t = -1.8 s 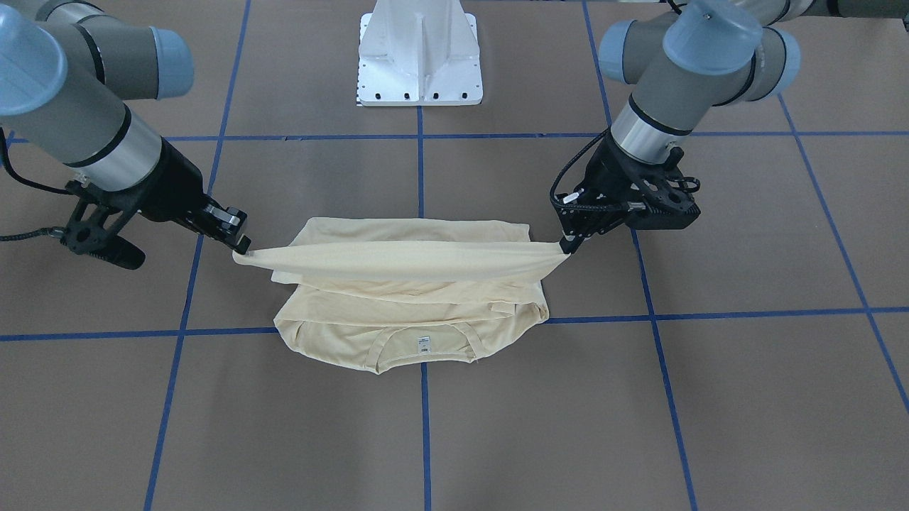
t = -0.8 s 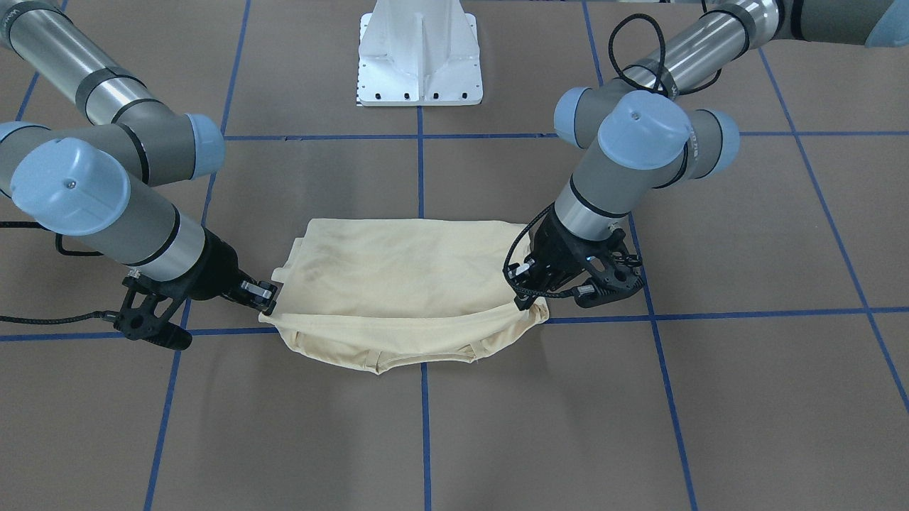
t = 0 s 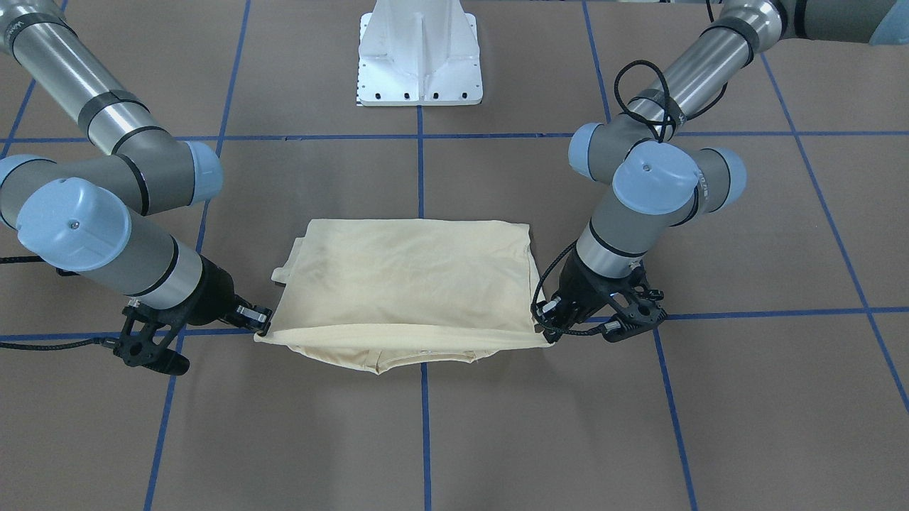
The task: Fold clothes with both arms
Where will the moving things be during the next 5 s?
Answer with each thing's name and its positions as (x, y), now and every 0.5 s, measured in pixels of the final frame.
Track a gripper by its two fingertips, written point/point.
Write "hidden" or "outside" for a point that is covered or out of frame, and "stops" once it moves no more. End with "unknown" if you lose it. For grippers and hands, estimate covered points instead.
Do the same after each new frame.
robot's left gripper: (550, 338)/(549, 339) (562, 334)/(562, 334) (546, 315)/(545, 315) (543, 307)/(542, 307) (545, 316)/(544, 316) (549, 319)/(548, 319) (543, 317)/(542, 317) (546, 307)/(523, 312) (561, 284)/(513, 292) (563, 267)/(514, 274) (560, 265)/(510, 272)
robot's right gripper: (266, 330)/(266, 330) (250, 337)/(249, 337) (259, 330)/(259, 330) (281, 313)/(280, 313) (269, 320)/(269, 320) (268, 323)/(268, 323) (274, 319)/(273, 319) (281, 322)/(263, 318) (298, 305)/(250, 298) (336, 259)/(289, 253) (332, 256)/(287, 246)

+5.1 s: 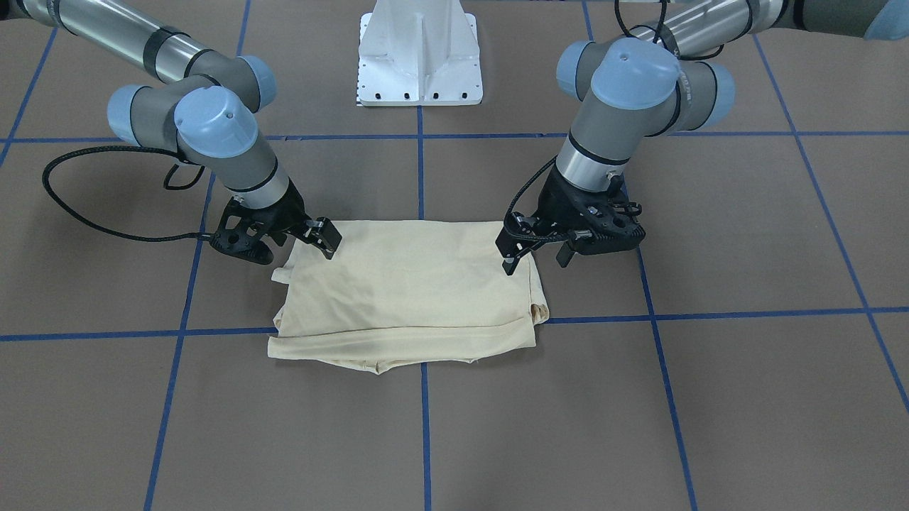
cream T-shirt: (409, 291) (409, 291) (409, 291) (409, 291) (407, 280) (403, 253) (399, 226) (395, 204) (393, 193) stops
robot's left gripper: (559, 265)/(509, 271) (558, 265)/(508, 271) (557, 265)/(508, 271) (557, 265)/(508, 271) (558, 264)/(508, 271) (557, 264)/(508, 271) (558, 265)/(509, 271) (559, 265)/(510, 272) (559, 265)/(509, 271) (550, 247)/(501, 251) (524, 197)/(481, 204)
robot's right gripper: (330, 256)/(286, 245) (338, 247)/(295, 236) (342, 241)/(302, 231) (337, 240)/(300, 230) (327, 231)/(320, 229) (334, 191)/(333, 191) (365, 131)/(364, 131) (371, 106)/(370, 106) (357, 97)/(356, 97) (369, 97)/(341, 92) (371, 119)/(324, 111)

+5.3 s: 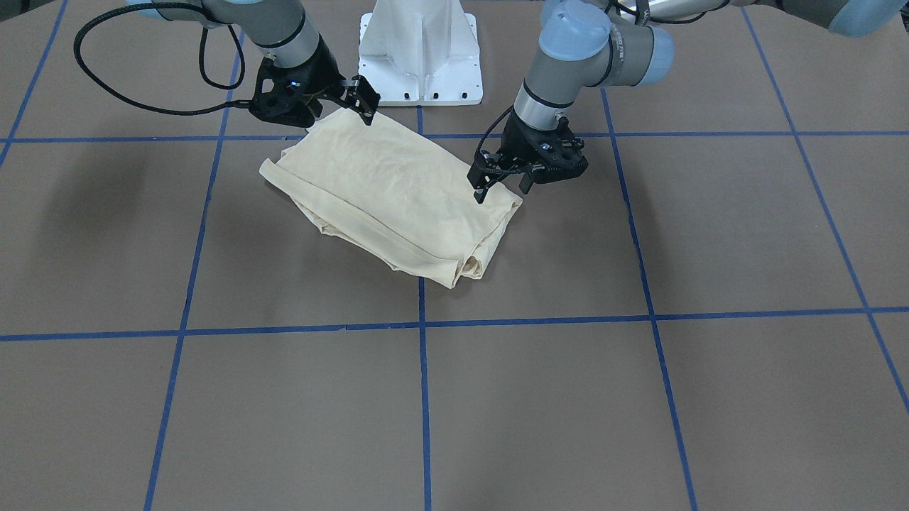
cream T-shirt: (393, 194) (393, 194) (393, 194) (393, 194) (393, 194) (393, 194) (393, 194) (395, 197) (396, 201) (406, 219) (420, 242)
robot's left gripper: (523, 192)/(483, 200) (528, 195)/(489, 204) (528, 198)/(490, 207) (524, 200)/(493, 208) (522, 201)/(495, 208) (522, 202)/(496, 208) (513, 204)/(501, 207) (498, 204)/(497, 204) (504, 227)/(503, 228) (508, 270)/(507, 271) (500, 315)/(499, 315)
robot's right gripper: (369, 124)/(322, 117) (368, 129)/(320, 121) (369, 130)/(321, 122) (369, 131)/(322, 123) (369, 132)/(322, 124) (368, 133)/(321, 125) (367, 134)/(319, 126) (363, 137)/(316, 128) (361, 135)/(314, 127) (358, 138)/(311, 130) (354, 142)/(307, 133)

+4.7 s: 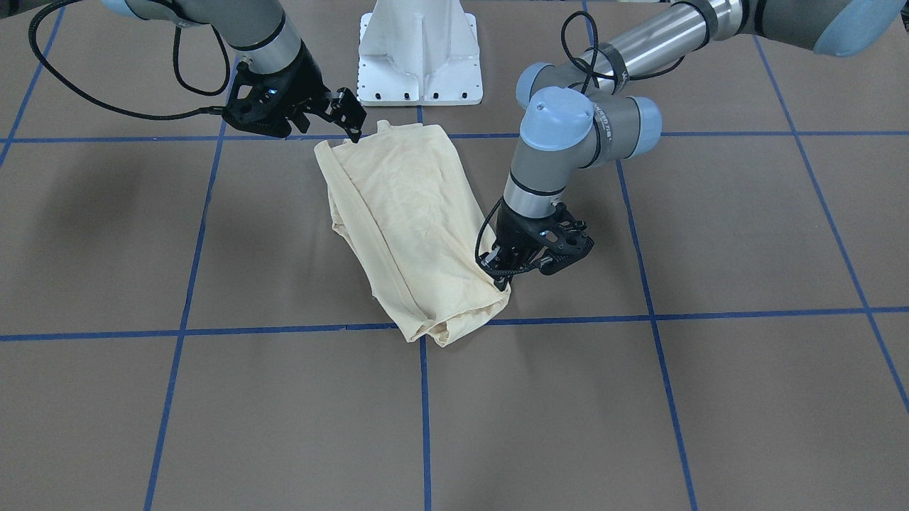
cream T-shirt: (412, 229) (426, 252) (439, 275) (447, 287) stops
robot's left gripper: (502, 286)/(501, 286) (507, 340)/(506, 341) (518, 372)/(516, 373) (542, 374)/(511, 388) (571, 340)/(528, 352) (569, 251)/(530, 258) (527, 199)/(497, 206) (502, 181)/(473, 190) (499, 177)/(470, 187) (493, 180)/(471, 188) (484, 183)/(475, 186)
robot's right gripper: (357, 139)/(310, 131) (353, 143)/(306, 134) (354, 144)/(307, 135) (354, 149)/(306, 140) (362, 159)/(314, 153) (367, 167)/(319, 164) stops

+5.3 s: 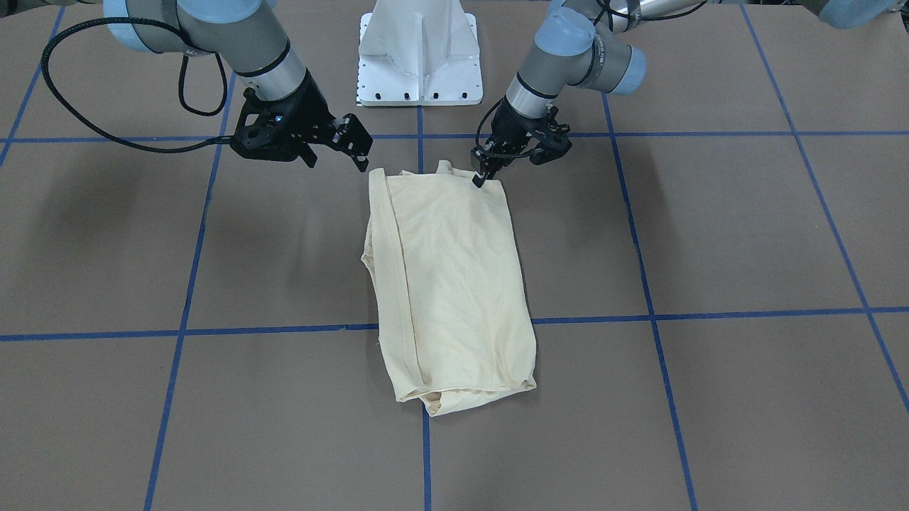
robot's left gripper: (482, 184)/(477, 186) (500, 169)/(475, 179) (504, 171)/(476, 182) (498, 177)/(470, 189) (498, 179)/(472, 190) (493, 182)/(476, 190) (483, 185)/(482, 186) (480, 181)/(479, 181) stops
robot's right gripper: (364, 169)/(317, 166) (364, 169)/(317, 166) (364, 169)/(317, 166) (363, 170)/(316, 166) (364, 170)/(316, 166) (363, 170)/(316, 166) (363, 170)/(315, 167) (363, 170)/(316, 166) (380, 171)/(337, 163) (395, 187)/(354, 173) (400, 199)/(360, 184)

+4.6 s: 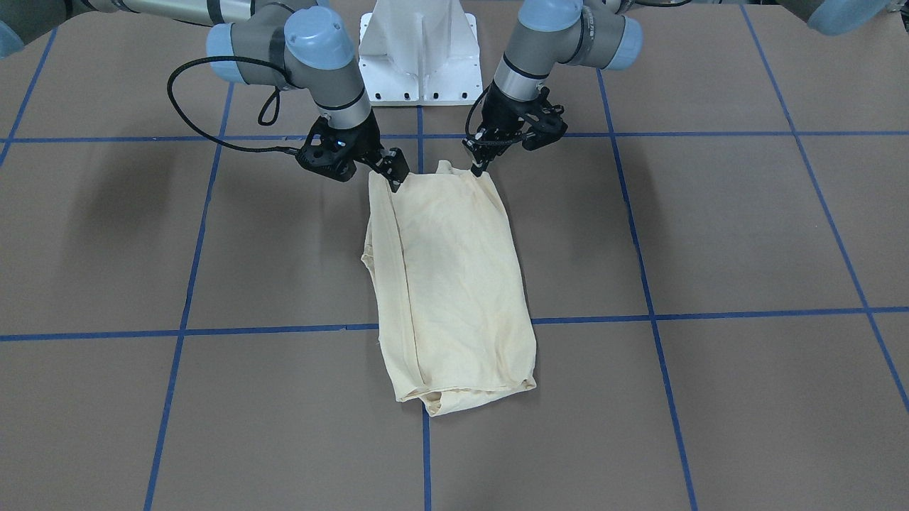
cream T-shirt: (449, 288) (449, 288) (449, 288) (449, 288) (449, 288) (449, 288) (448, 287) (447, 285) (440, 268) (430, 242) (428, 237)
robot's left gripper: (476, 175)/(476, 175) (476, 175)/(476, 175) (478, 176)/(478, 176) (478, 176)/(478, 176) (478, 176)/(478, 176) (479, 176)/(478, 176) (478, 176)/(478, 176) (477, 175)/(476, 175) (472, 167)/(471, 168) (457, 138)/(457, 139) (456, 140)/(455, 140)
robot's right gripper: (395, 189)/(355, 175) (402, 199)/(362, 184) (408, 196)/(368, 182) (405, 199)/(366, 185) (406, 200)/(368, 186) (401, 199)/(377, 190) (393, 197)/(387, 195) (394, 193)/(392, 192) (389, 173)/(386, 173) (388, 145)/(386, 144) (383, 145)/(380, 144)

